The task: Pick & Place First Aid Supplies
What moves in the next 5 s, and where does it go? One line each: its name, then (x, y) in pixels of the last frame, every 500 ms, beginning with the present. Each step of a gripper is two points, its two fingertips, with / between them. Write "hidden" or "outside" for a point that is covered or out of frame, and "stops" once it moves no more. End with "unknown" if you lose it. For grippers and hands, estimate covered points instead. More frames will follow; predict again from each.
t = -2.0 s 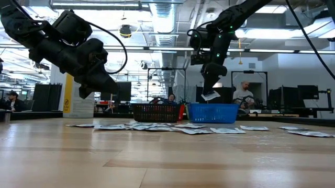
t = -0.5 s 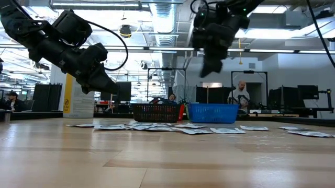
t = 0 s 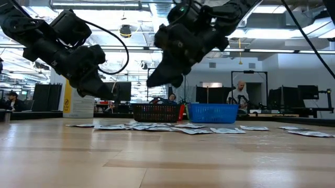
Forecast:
white sachet 2: (140, 127) (140, 127) (140, 127) (144, 123) (167, 102) (191, 80) (208, 90) hidden hidden hidden hidden
robot's left gripper: (112, 98)/(112, 96) (105, 104)/(104, 102) (103, 105)/(103, 104) (102, 107)/(101, 105) stops
robot's right gripper: (149, 80)/(149, 83) (143, 106)/(147, 107) (146, 127)/(151, 128) (147, 128)/(149, 128) (152, 81)/(152, 82) (192, 73)/(192, 73) (210, 84)/(210, 84) (208, 85)/(210, 85) (177, 70)/(177, 71) (160, 100)/(161, 101) (161, 121)/(162, 120)

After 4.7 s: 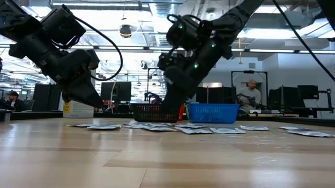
white sachet 3: (160, 125) (160, 125) (156, 125) (157, 120) (167, 99) (198, 87) hidden hidden hidden hidden hidden
robot's left gripper: (101, 107)/(102, 105) (101, 107)/(102, 105) (98, 110)/(99, 108) (86, 122)/(87, 121) (89, 119)/(90, 118) (90, 118)/(92, 117) (91, 117)/(92, 116) (91, 117)/(92, 116) (91, 117)/(92, 116) (90, 118)/(91, 117) (88, 120)/(89, 118)
robot's right gripper: (161, 112)/(162, 112) (163, 123)/(164, 123) (163, 145)/(168, 143) (163, 135)/(164, 135) (159, 95)/(159, 95) (194, 78)/(195, 78) (206, 93)/(208, 92) (186, 84)/(190, 85) (150, 88)/(153, 88) (132, 114)/(136, 113) (140, 144)/(143, 144)

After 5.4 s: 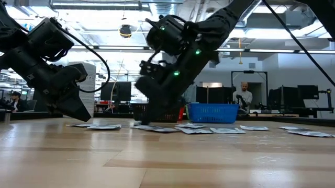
white sachet 4: (140, 123) (171, 64) (199, 86) (209, 100) hidden hidden hidden hidden hidden hidden hidden
white sachet 5: (82, 125) (82, 125) (82, 125) (82, 125) (82, 125) (82, 125) (106, 124) (129, 108) hidden hidden hidden
robot's left gripper: (88, 120)/(89, 119) (88, 120)/(89, 119) (88, 120)/(90, 118) (91, 118)/(92, 116) (101, 104)/(100, 102) (95, 113)/(89, 113) (106, 131)/(102, 132) (126, 111)/(126, 111) (147, 74)/(148, 74) (158, 89)/(159, 89) (157, 91)/(160, 90)
robot's right gripper: (144, 128)/(144, 128) (170, 66)/(170, 66) (208, 88)/(209, 87) (209, 91)/(210, 90) (214, 77)/(218, 73) (226, 53)/(229, 52) (245, 78)/(248, 75) (255, 86)/(255, 82) (258, 87)/(257, 83) (258, 87)/(258, 84) (274, 91)/(275, 88)

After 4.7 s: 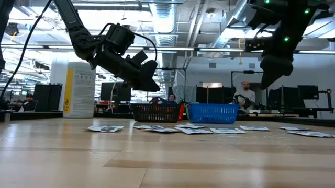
white sachet 6: (310, 134) (310, 134) (310, 134) (307, 133) (299, 133) (260, 105) (202, 60) (183, 49) (181, 48) (176, 46) (171, 46)
robot's left gripper: (157, 90)/(159, 89) (157, 94)/(160, 92) (161, 92)/(164, 91) (160, 92)/(163, 91) (157, 64)/(159, 62) (158, 54)/(159, 50) (157, 50)/(157, 43) (159, 49)/(160, 42) (171, 51)/(171, 44) (173, 48)/(174, 41) (174, 45)/(174, 41)
robot's right gripper: (261, 88)/(262, 84) (286, 102)/(286, 99) (300, 121)/(297, 122) (322, 137)/(314, 136) (312, 145)/(308, 143) (258, 114)/(258, 114) (198, 61)/(198, 61) (188, 51)/(188, 51) (188, 53)/(188, 53) (182, 45)/(182, 45) (179, 42)/(179, 42)

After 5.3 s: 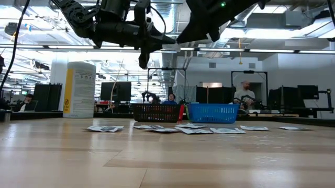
white sachet 6: (171, 46) (164, 68) hidden hidden hidden hidden hidden hidden hidden hidden hidden
white sachet 7: (293, 128) (293, 128) (293, 128) (293, 128) (287, 125) (276, 121) (265, 117) (195, 61) (192, 57) (190, 56) (188, 55)
white sachet 8: (254, 128) (254, 128) (254, 128) (254, 128) (253, 128) (250, 129) (247, 129) stops
robot's left gripper: (174, 44)/(174, 43) (166, 64)/(166, 63) (150, 86)/(150, 86) (148, 88)/(151, 87) (149, 88)/(152, 86) (149, 88)/(152, 86) (153, 87)/(156, 83) (157, 80)/(160, 74) (167, 57)/(168, 49) (177, 61)/(179, 53) (181, 60)/(182, 52)
robot's right gripper: (178, 42)/(179, 42) (185, 53)/(189, 56) (210, 75)/(214, 76) (220, 80)/(223, 80) (283, 112)/(282, 110) (288, 138)/(289, 136) (257, 122)/(257, 122) (190, 62)/(190, 62) (185, 56)/(185, 56) (184, 55)/(184, 55) (184, 54)/(184, 54)

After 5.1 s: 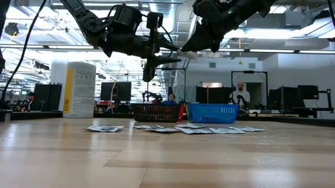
white sachet 7: (187, 54) (187, 55) (183, 61) (167, 80) hidden hidden hidden hidden hidden hidden hidden
white sachet 8: (247, 129) (247, 129) (247, 129) (247, 129) (247, 129) (247, 129) (246, 128) (243, 126) (235, 127) (228, 127) (222, 127)
robot's left gripper: (181, 59)/(182, 51) (182, 55)/(182, 55) (181, 57)/(181, 57) (162, 87)/(162, 87) (155, 95)/(157, 92) (153, 98)/(157, 94) (156, 97)/(160, 93) (159, 96)/(162, 92) (159, 96)/(162, 91) stops
robot's right gripper: (183, 53)/(183, 53) (182, 52)/(182, 52) (181, 50)/(182, 52) (195, 64)/(197, 67) (207, 70)/(208, 73) (240, 102)/(241, 103) (246, 120)/(247, 121) (245, 137)/(246, 135) (243, 139)/(243, 139) (208, 107)/(208, 107) (220, 115)/(221, 115)

